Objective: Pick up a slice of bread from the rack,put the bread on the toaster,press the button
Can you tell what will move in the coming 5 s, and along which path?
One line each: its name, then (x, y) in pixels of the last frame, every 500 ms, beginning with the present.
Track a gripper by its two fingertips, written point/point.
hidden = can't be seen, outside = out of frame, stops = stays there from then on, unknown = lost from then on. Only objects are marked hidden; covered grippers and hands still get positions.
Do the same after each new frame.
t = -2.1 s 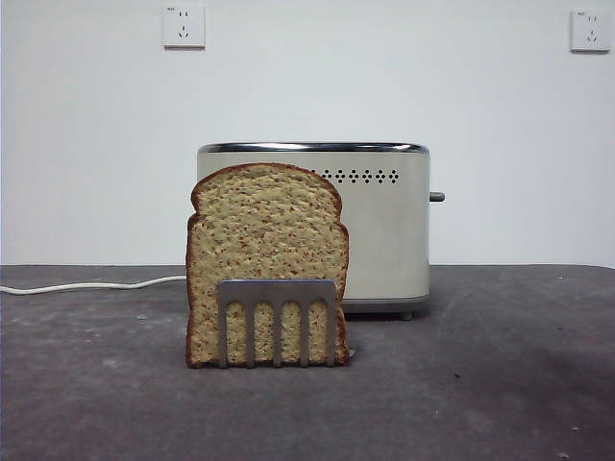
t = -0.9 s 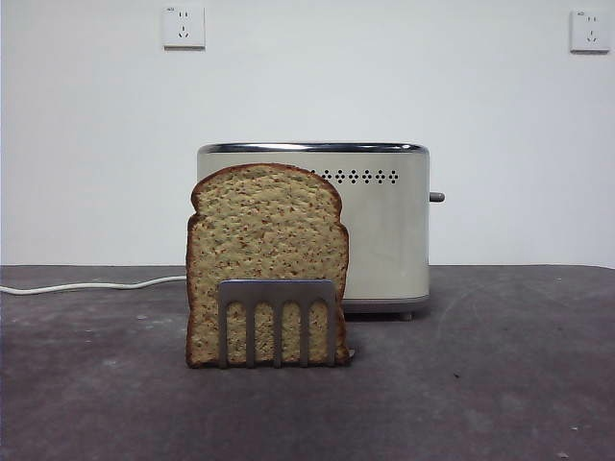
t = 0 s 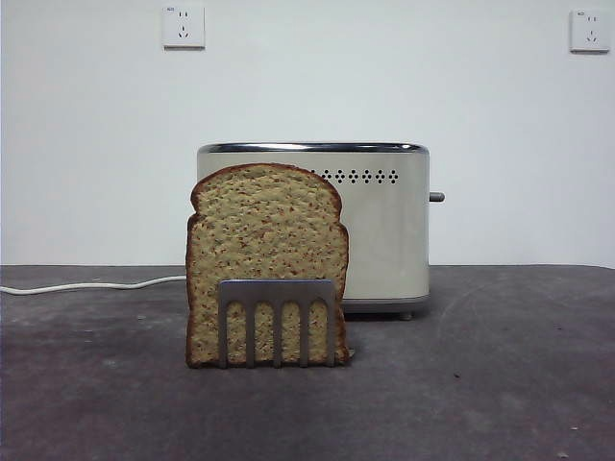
slice of bread: (267, 266) (267, 266) (267, 266) (268, 248) (277, 176) (306, 15) (300, 82) (301, 123) (301, 164) stops
left gripper: outside (187, 28)/(191, 25) (260, 162)/(261, 156) (273, 182)/(273, 177) (277, 142)/(277, 138) outside (302, 37)/(301, 36) (304, 75)/(304, 75) (308, 94)/(310, 95) outside outside
right gripper: outside outside outside outside outside outside outside outside outside (459, 106)/(457, 106) (439, 160)/(437, 160)

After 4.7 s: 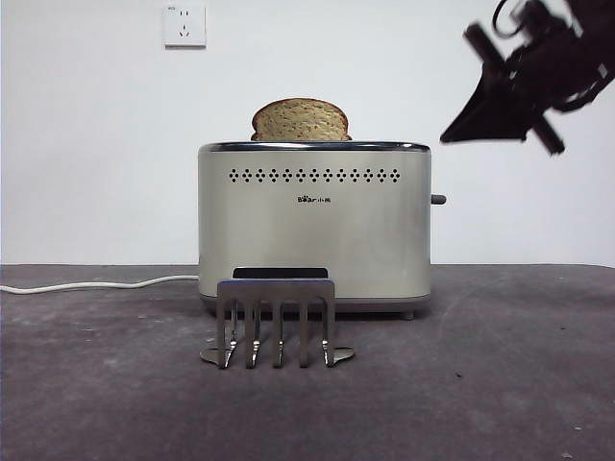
slice of bread: (301, 164) (301, 165) (301, 180) (301, 203) (301, 203) (301, 161) stops
grey toaster lever: (437, 200) (438, 202) (438, 218) (437, 244) (437, 243) (437, 197) stops
right gripper: (443, 140)/(441, 140) (437, 173)/(435, 173) (432, 208)/(430, 208) (430, 234)/(429, 234) (430, 232)/(429, 232) (484, 32)/(482, 32) outside outside outside outside outside

